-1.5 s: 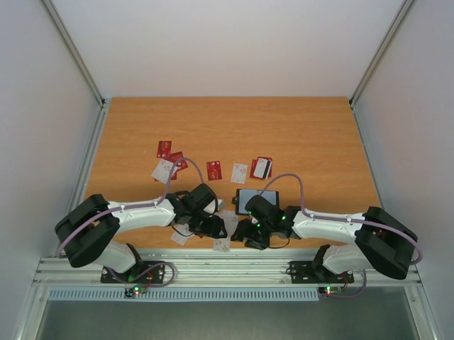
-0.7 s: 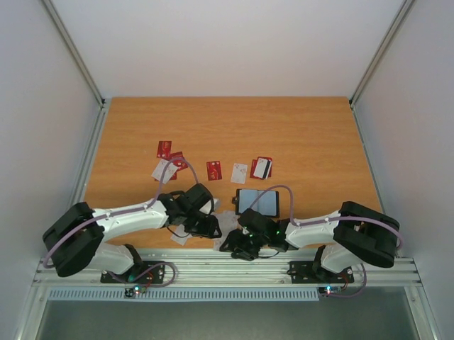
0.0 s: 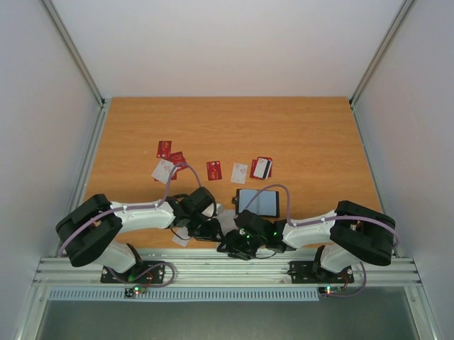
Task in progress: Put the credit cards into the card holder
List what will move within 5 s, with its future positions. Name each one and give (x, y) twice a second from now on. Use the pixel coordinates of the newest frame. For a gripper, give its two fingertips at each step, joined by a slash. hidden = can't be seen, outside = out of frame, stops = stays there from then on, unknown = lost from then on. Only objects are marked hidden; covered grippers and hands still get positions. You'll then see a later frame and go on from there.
white patterned credit card: (222, 240) (222, 240) (223, 240) (223, 239) (223, 237) (223, 235) (224, 220) (226, 206) (225, 181) (224, 170) (224, 162)
robot's left gripper: (217, 240)/(224, 240) (216, 240)/(223, 240) (216, 240)/(223, 240) (216, 240)/(223, 240) (216, 238)/(222, 238) (216, 235)/(222, 235) (211, 231)/(220, 231) (201, 213)/(217, 213) (216, 183)/(223, 180) (223, 163)/(224, 162) (225, 157)/(225, 157)
robot's right gripper: (218, 249)/(229, 253) (219, 246)/(229, 250) (220, 246)/(230, 249) (220, 245)/(230, 247) (220, 242)/(228, 244) (220, 239)/(226, 241) (219, 234)/(220, 235) (221, 218)/(221, 218) (222, 192)/(222, 192) (222, 181)/(222, 181) (221, 172)/(225, 175)

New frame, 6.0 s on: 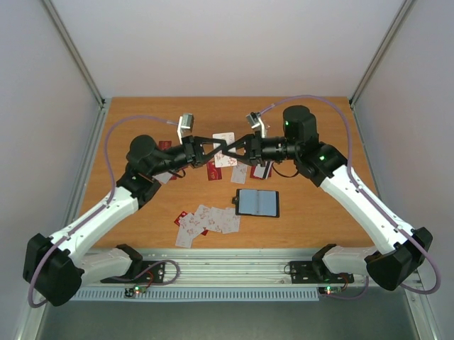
white patterned credit card: (225, 149) (227, 147) (246, 154) (269, 174) (267, 192) (264, 197) (264, 199) (262, 199) (260, 199) (258, 197) (256, 196)
robot's left gripper: (225, 143)/(225, 143) (228, 141)/(228, 141) (235, 145)/(235, 141) (227, 174)/(233, 173) (229, 195)/(233, 195) (231, 197)/(234, 196) (232, 197)/(234, 197) stops
robot's right gripper: (223, 151)/(225, 152) (227, 149)/(227, 149) (245, 154)/(245, 154) (269, 178)/(269, 178) (265, 193)/(266, 194) (263, 198)/(263, 198) (264, 201)/(264, 201) (262, 200)/(262, 200) (260, 200)/(261, 201) (261, 200)/(261, 200) (257, 198)/(258, 199)

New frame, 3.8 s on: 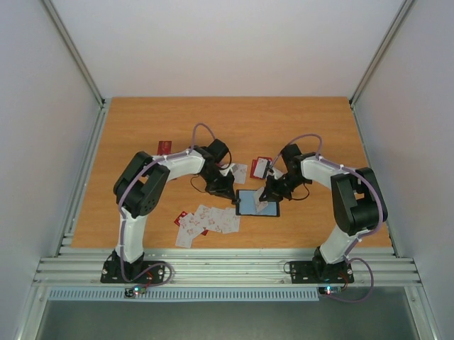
white patterned credit card: (261, 199) (259, 198) (257, 197) (255, 195) (255, 196) (256, 197) (256, 199) (254, 200) (255, 202) (254, 203) (251, 204)
robot's right gripper: (260, 200)/(261, 200) (261, 200)/(262, 200) (258, 199)/(258, 199) (254, 197)/(255, 197) (254, 198)/(255, 198) (256, 201)/(256, 201) (255, 202)/(255, 202) (251, 202)/(251, 202) (253, 202)/(258, 204) (255, 203)/(260, 205) (255, 207)/(258, 208)

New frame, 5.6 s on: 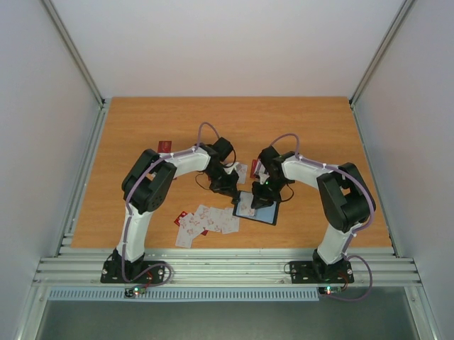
robot's left gripper: (237, 197)/(238, 197) (237, 198)/(238, 197) (237, 198)/(237, 198) (234, 200)/(234, 200) (233, 201)/(233, 201) (233, 201)/(234, 201) (225, 195)/(230, 194) (241, 201)/(244, 202) (250, 207)/(253, 207) (252, 209)/(255, 210) (253, 212)/(255, 212)
robot's right gripper: (252, 207)/(255, 208) (252, 212)/(256, 213) (250, 215)/(252, 215) (247, 213)/(250, 214) (248, 213)/(253, 214) (256, 209)/(262, 211) (265, 208)/(273, 210) (267, 211)/(274, 215) (267, 212)/(273, 215) (266, 214)/(272, 217) (265, 214)/(269, 216)

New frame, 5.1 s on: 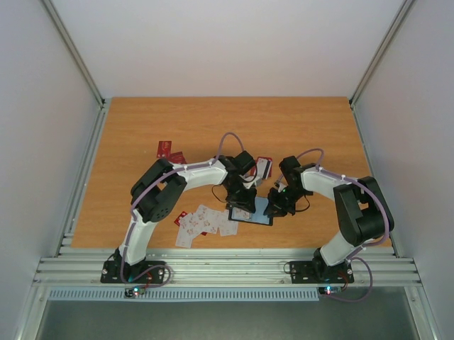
robot's left gripper: (253, 212)/(255, 212) (253, 212)/(255, 212) (254, 213)/(256, 213) (244, 196)/(247, 196) (223, 199)/(226, 199) (217, 202)/(221, 202) (204, 206)/(209, 206) (188, 217)/(197, 218) (194, 219)/(201, 219) (208, 205)/(215, 205) (210, 207)/(217, 208)
robot's right gripper: (264, 214)/(267, 216) (260, 211)/(265, 214) (262, 213)/(263, 214) (256, 207)/(259, 209) (240, 207)/(246, 209) (232, 201)/(241, 205) (226, 200)/(234, 204) (235, 204)/(244, 206) (218, 224)/(229, 226) (211, 230)/(222, 234) (205, 230)/(215, 237)

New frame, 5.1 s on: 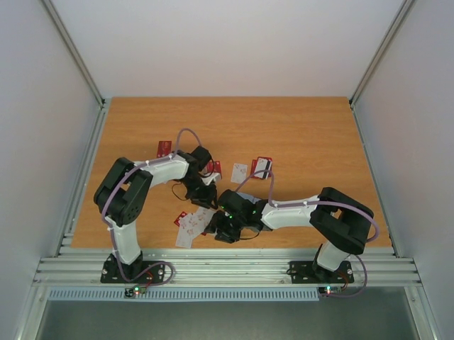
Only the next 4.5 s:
white patterned credit card: (185, 237) (182, 244) (182, 246) (182, 246) (182, 246) (182, 246) (183, 246) (184, 244) (183, 241) (182, 237)
white patterned credit card: (192, 225) (188, 232) (187, 235) (187, 235) (187, 235) (187, 235) (188, 234) (189, 233) (189, 233) hidden
white patterned credit card: (202, 217) (198, 224) (198, 226) (198, 226) (198, 226) (198, 226) (198, 226) hidden hidden hidden
red credit card: (184, 221) (182, 227) (180, 230) (180, 230) (180, 230) (180, 230) (181, 230) stops
robot's left gripper: (210, 207)/(217, 208) (208, 215)/(214, 215) (202, 213)/(210, 213) (198, 224)/(205, 223) (172, 222)/(183, 221) (163, 232)/(171, 230) (172, 236)/(179, 234) (179, 236)/(185, 234) (177, 239)/(182, 235) (169, 226)/(177, 222)
robot's right gripper: (205, 231)/(216, 237) (213, 229)/(224, 236) (214, 232)/(226, 236) (209, 232)/(220, 237) (201, 252)/(214, 251) (189, 256)/(202, 256) (177, 252)/(189, 254) (182, 253)/(187, 254) (184, 249)/(184, 249) (180, 242)/(180, 242)

